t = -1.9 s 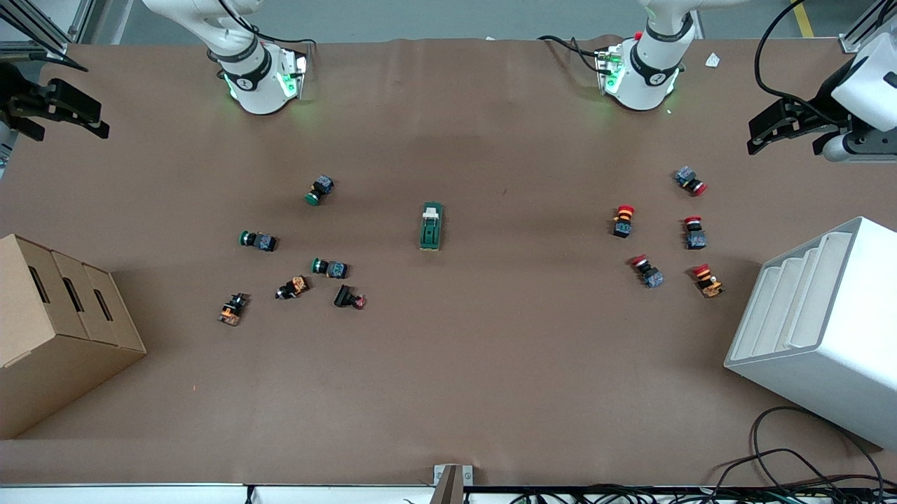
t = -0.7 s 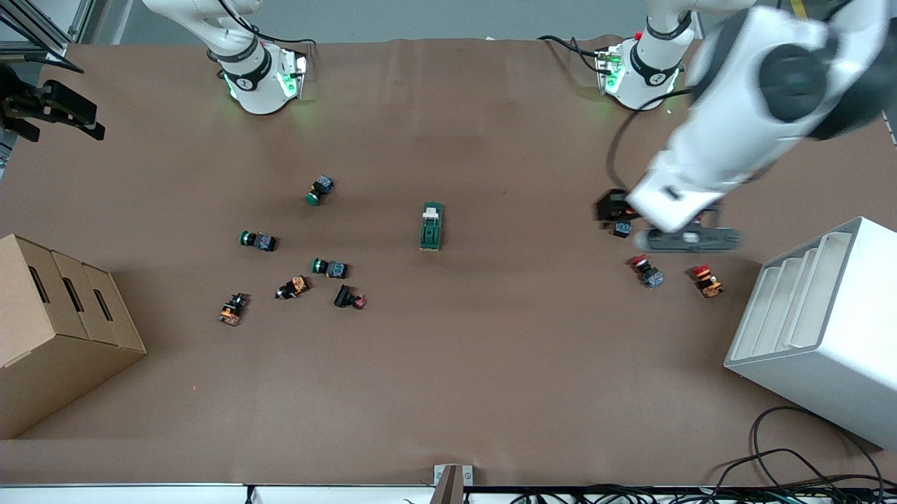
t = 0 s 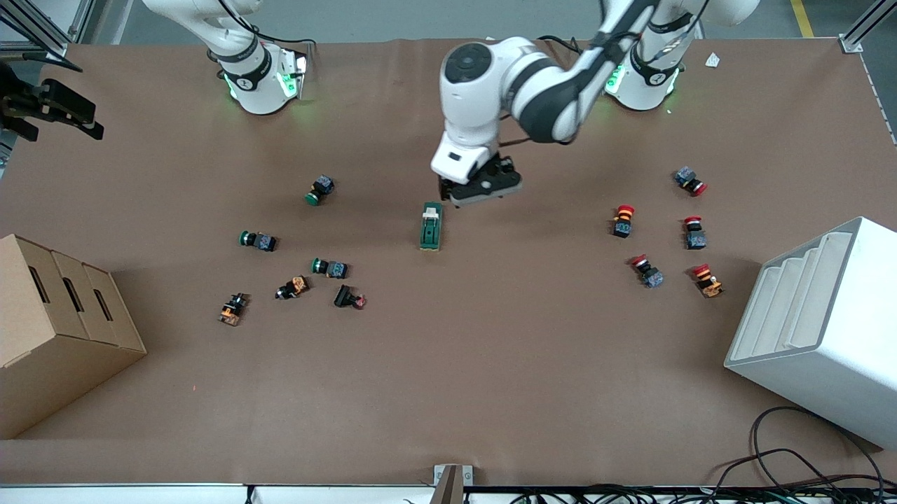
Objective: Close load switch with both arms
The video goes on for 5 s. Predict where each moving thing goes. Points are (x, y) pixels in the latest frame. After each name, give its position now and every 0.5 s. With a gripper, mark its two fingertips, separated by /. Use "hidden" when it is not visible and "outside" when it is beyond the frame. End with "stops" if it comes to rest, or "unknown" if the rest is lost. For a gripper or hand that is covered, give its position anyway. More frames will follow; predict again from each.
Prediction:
robot's left gripper: (458, 205)/(497, 195) (424, 192)/(458, 182) (418, 182)/(450, 177) (418, 195)/(450, 194) (418, 203)/(450, 205) stops
robot's right gripper: (39, 136)/(100, 134) (61, 168)/(118, 166) (86, 195)/(140, 197) (205, 202)/(248, 220) (281, 206)/(315, 231) (363, 203)/(393, 227) (398, 208)/(427, 228) (419, 211)/(447, 229) (422, 209)/(449, 227) stops

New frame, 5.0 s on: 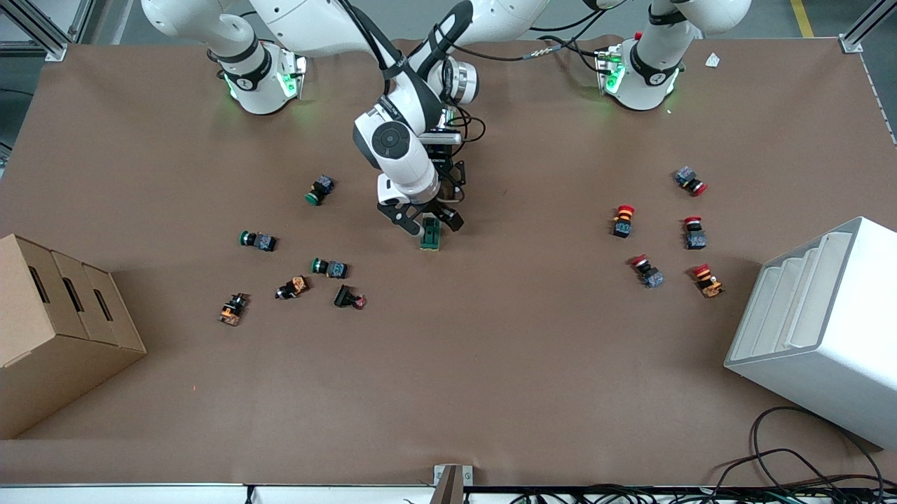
white lever of green load switch: (430, 217) (430, 220) hidden hidden hidden hidden hidden (429, 244) stops
robot's left gripper: (420, 201)/(453, 202) (420, 201)/(453, 202) (420, 201)/(453, 202) (419, 201)/(453, 202) (419, 201)/(453, 202) (419, 201)/(453, 202) (419, 201)/(453, 202) (419, 201)/(453, 202) (415, 197)/(448, 197) (404, 190)/(437, 186) (400, 197)/(436, 185)
robot's right gripper: (429, 209)/(455, 227) (428, 211)/(453, 231) (428, 221)/(453, 243) (431, 228)/(456, 249) (430, 235)/(454, 257) (430, 236)/(454, 259) (428, 237)/(452, 262) (408, 265)/(433, 291) (330, 269)/(366, 287) (186, 255)/(234, 259) (58, 221)/(112, 222)

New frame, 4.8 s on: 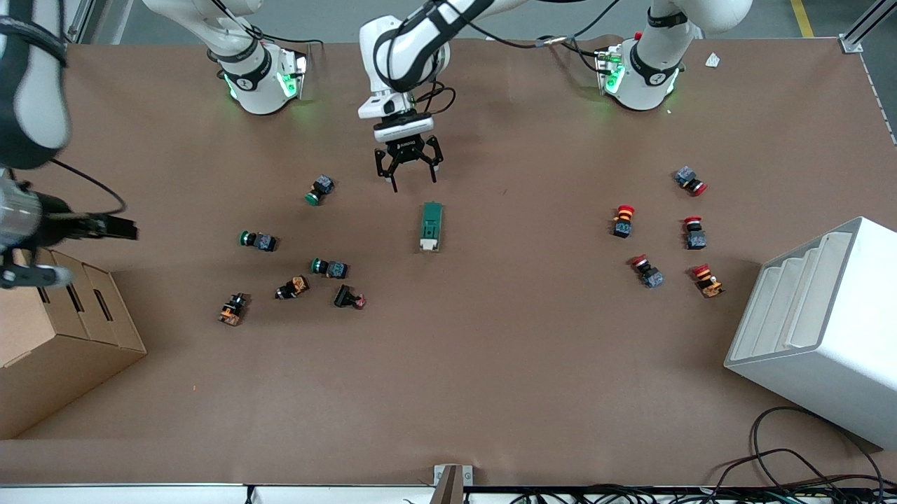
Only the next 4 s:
robot's left gripper: (398, 191)/(433, 182) (428, 215)/(466, 197) (522, 239)/(565, 214) (641, 268)/(688, 243) (712, 247)/(768, 229) (766, 203)/(828, 196) (753, 166)/(810, 160) (731, 153)/(789, 151) (750, 150)/(809, 150)
robot's right gripper: (82, 234)/(135, 234) (38, 211)/(96, 212) (57, 200)/(114, 199) (48, 181)/(106, 182) (42, 165)/(101, 167) (28, 142)/(88, 145) stops

